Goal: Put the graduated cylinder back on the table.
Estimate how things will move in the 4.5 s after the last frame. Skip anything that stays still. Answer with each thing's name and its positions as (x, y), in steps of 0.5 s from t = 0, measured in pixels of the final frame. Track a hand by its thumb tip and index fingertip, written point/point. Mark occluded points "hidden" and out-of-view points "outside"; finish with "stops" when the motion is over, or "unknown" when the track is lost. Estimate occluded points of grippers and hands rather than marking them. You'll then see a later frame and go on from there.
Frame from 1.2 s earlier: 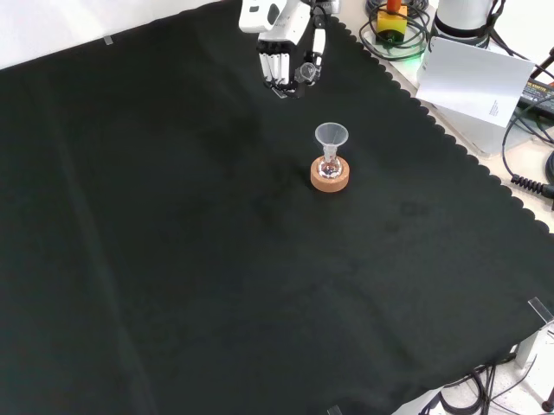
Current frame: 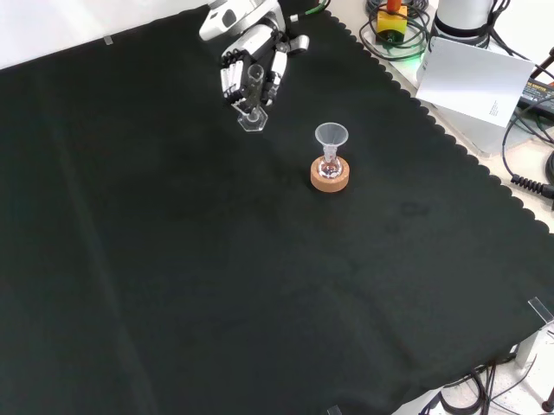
clear graduated cylinder: (254, 99) (237, 109) (229, 115) (221, 121) (216, 127) stops
five-fingered robot hand: (267, 102)/(247, 103) (249, 112)/(229, 110) (240, 120)/(218, 116) (231, 126)/(210, 122) (226, 134)/(206, 129) (226, 138)/(206, 134) (229, 136)/(203, 134) (233, 133)/(196, 133) (237, 121)/(186, 119) (240, 108)/(176, 101)

